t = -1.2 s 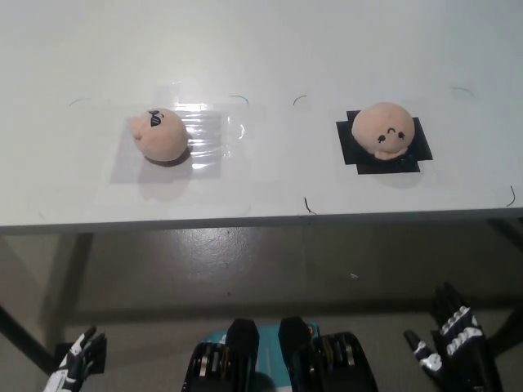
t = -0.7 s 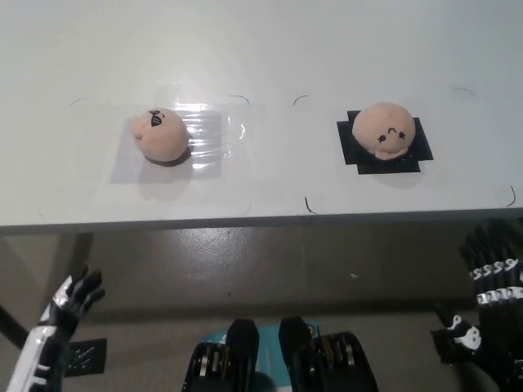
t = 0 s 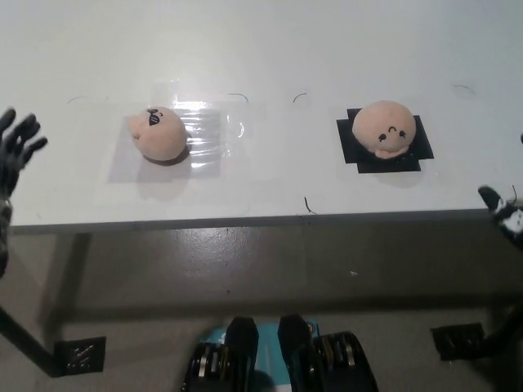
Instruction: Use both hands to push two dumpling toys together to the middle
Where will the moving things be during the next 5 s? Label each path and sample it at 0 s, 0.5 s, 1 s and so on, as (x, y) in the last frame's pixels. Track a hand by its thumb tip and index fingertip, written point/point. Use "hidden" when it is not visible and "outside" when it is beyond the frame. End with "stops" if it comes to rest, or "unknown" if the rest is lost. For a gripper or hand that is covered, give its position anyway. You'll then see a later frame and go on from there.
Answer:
dumpling toy with sunglasses: (159, 133) (158, 132) (156, 131) (156, 130) (154, 130) (155, 130) (171, 135) (216, 141) (240, 143) (251, 146) (247, 145)
dumpling toy with smiling face: (384, 129) (386, 128) (386, 127) (387, 125) (386, 125) (386, 125) (375, 126) (327, 130) (307, 133) (299, 133) (299, 131)
left robot hand: (0, 131)/(11, 112) (0, 46)/(1, 36) (28, 4)/(35, 0) (78, 2)/(86, 7) (110, 34)/(116, 40) (124, 81)/(130, 84) (148, 93)/(155, 95) (197, 94)/(205, 95) (227, 86)/(234, 88) (244, 76)/(249, 80) (232, 76)/(236, 78)
right robot hand: (483, 190)/(521, 114) (480, 95)/(521, 39) (448, 53)/(502, 17) (425, 65)/(467, 47) (414, 78)/(457, 60) (408, 88)/(446, 73) (376, 101)/(414, 86) (328, 105)/(362, 91) (311, 104)/(342, 94) (300, 105)/(331, 95) (304, 97)/(337, 83)

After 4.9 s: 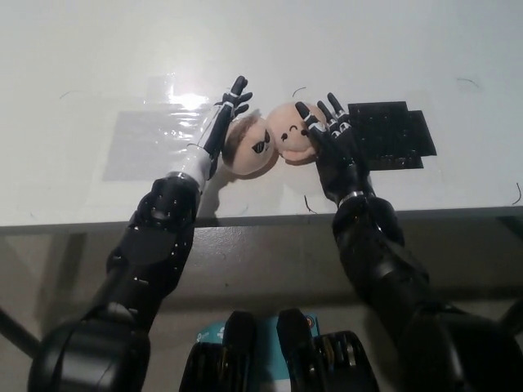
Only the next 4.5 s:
dumpling toy with sunglasses: (248, 145) (242, 144) (237, 141) (226, 137) stops
dumpling toy with smiling face: (297, 132) (305, 128) (306, 127) (301, 131) stops
left robot hand: (241, 78)/(246, 82) (198, 70)/(201, 69) (168, 80)/(175, 75) (140, 146)/(156, 122) (50, 260)/(74, 214) (45, 317)/(69, 283) (47, 310)/(68, 281) (48, 304)/(69, 278) (49, 312)/(70, 285) (49, 321)/(70, 295)
right robot hand: (299, 105)/(330, 95) (337, 74)/(378, 43) (422, 78)/(476, 22) (453, 145)/(516, 71) (440, 250)/(494, 168) (413, 302)/(449, 240) (400, 317)/(437, 267) (398, 318)/(434, 273) (398, 312)/(433, 268) (398, 310)/(431, 265)

